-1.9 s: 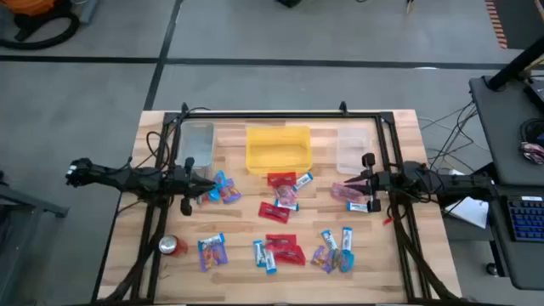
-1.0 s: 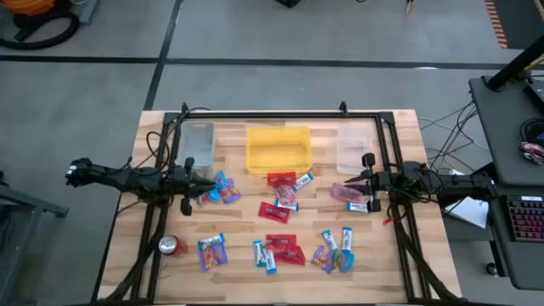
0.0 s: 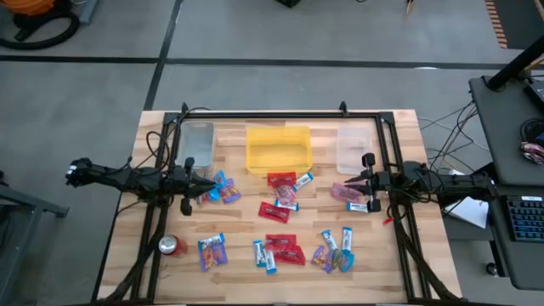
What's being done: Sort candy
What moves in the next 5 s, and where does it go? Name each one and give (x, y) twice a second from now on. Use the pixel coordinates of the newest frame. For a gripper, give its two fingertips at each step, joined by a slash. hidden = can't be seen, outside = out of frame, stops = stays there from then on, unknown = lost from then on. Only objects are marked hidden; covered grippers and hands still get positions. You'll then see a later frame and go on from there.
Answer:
purple candy packet: (230, 192) (230, 192) (230, 192) (230, 192) (230, 192) (230, 192) (229, 190) (228, 189) (234, 188) (253, 162) (271, 140)
robot's left gripper: (216, 184)/(216, 187) (200, 165)/(199, 167) (211, 160)/(211, 162) (227, 183)/(228, 185) (230, 194)/(231, 198) (229, 192)/(231, 202) (226, 191)/(229, 199) (227, 195)/(228, 197) (238, 198)/(238, 198) (256, 169)/(256, 169) (270, 146)/(270, 146)
robot's right gripper: (343, 186)/(343, 185) (343, 179)/(343, 178) (343, 171)/(343, 170) (344, 169)/(344, 168) (343, 172)/(343, 171) (342, 173)/(342, 172) (339, 176)/(339, 175) stops

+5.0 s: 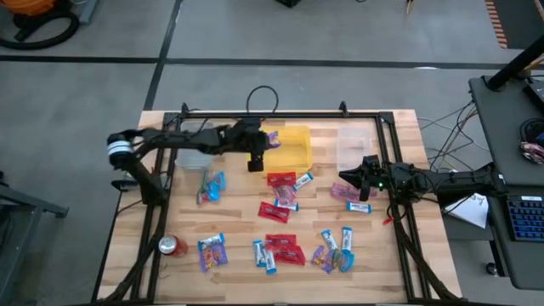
robot's left gripper: (270, 146)/(270, 146) (268, 150)/(268, 150) (267, 147)/(267, 149) (267, 139)/(267, 145) (268, 155)/(268, 161) (255, 178)/(254, 184) stops
robot's right gripper: (339, 176)/(339, 175) (339, 176)/(339, 175) (339, 176)/(339, 175) (338, 175)/(339, 174) (338, 176)/(338, 175) (337, 178)/(337, 177) (332, 179)/(333, 178) (332, 193)/(332, 192) (340, 218)/(341, 217) (358, 216)/(359, 215) (357, 215)/(360, 207)

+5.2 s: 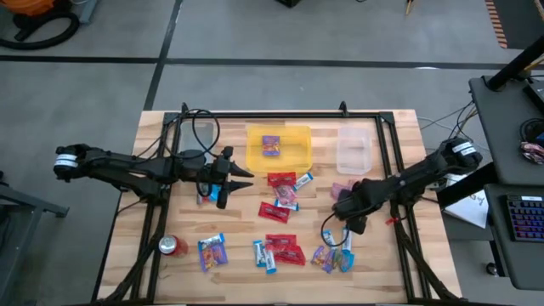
robot's left gripper: (254, 177)/(253, 183) (254, 177)/(253, 183) (254, 177)/(253, 183) (254, 174)/(254, 180) (254, 174)/(254, 180) (254, 174)/(254, 180) (254, 174)/(254, 180) (259, 177)/(260, 183) (263, 185)/(263, 191) (264, 201)/(261, 213) (269, 201)/(267, 216)
robot's right gripper: (358, 215)/(361, 205) (361, 211)/(361, 209) (353, 211)/(354, 210) (322, 178)/(322, 178) (348, 139)/(348, 139) (357, 139)/(358, 138) (355, 139)/(359, 138) (354, 139)/(359, 137) (343, 143)/(345, 141) (330, 165)/(331, 163) (329, 172)/(330, 169)

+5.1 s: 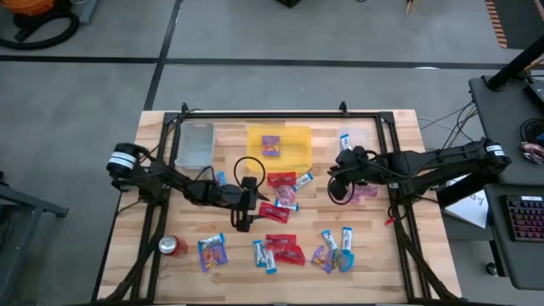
red candy packet: (274, 212) (274, 212) (274, 212) (275, 212) (275, 211) (263, 192) (211, 144) hidden hidden hidden hidden
robot's left gripper: (269, 202)/(267, 216) (270, 203)/(269, 217) (270, 205)/(269, 217) (269, 209)/(269, 214) (269, 208)/(269, 211) (257, 189)/(257, 191) (198, 142)/(200, 143) (189, 140)/(192, 141) (188, 141)/(195, 142) (199, 143)/(207, 147) (225, 151)/(230, 158)
robot's right gripper: (329, 172)/(330, 169) (329, 172)/(331, 170) (329, 172)/(330, 169) (329, 172)/(330, 170) (329, 172)/(330, 170) (329, 172)/(330, 170) (329, 172)/(330, 170) (328, 172)/(330, 170) (328, 172)/(330, 170) (328, 172)/(330, 170) (324, 201)/(325, 199)

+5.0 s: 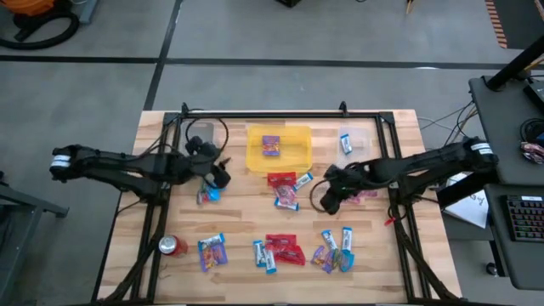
blue and white candy bar: (347, 240) (347, 240) (347, 240) (347, 240) (347, 240) (347, 239) (348, 238) hidden hidden hidden (356, 147)
robot's right gripper: (324, 201)/(325, 199) (342, 233)/(344, 231) (349, 234)/(356, 230) (344, 237)/(356, 232) (341, 240)/(352, 236) (343, 238)/(349, 236) (344, 227)/(346, 226) (332, 175)/(333, 174) (351, 136)/(353, 136) (355, 139)/(358, 138) (352, 140)/(358, 138)

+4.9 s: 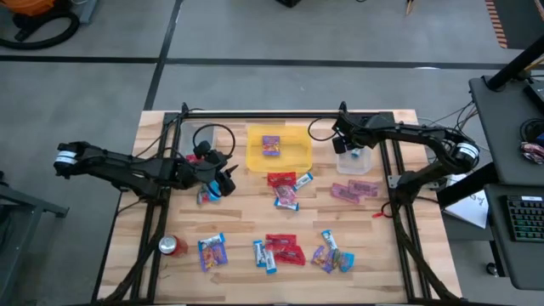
pink candy packet: (285, 193) (285, 193) (285, 193) (285, 193) (285, 193) (285, 193) (285, 192) (281, 190) (260, 177) (215, 151) (197, 138)
robot's left gripper: (232, 157)/(237, 164) (237, 162)/(242, 170) (261, 184)/(262, 194) (275, 193)/(276, 203) (284, 197)/(285, 211) (284, 191)/(286, 203) (283, 190)/(284, 196) (285, 196)/(285, 196) (269, 184)/(269, 184) (211, 146)/(211, 146) (192, 136)/(192, 136)
robot's right gripper: (352, 141)/(358, 139) (349, 138)/(356, 136) (338, 149)/(343, 146) (329, 160)/(334, 156) stops

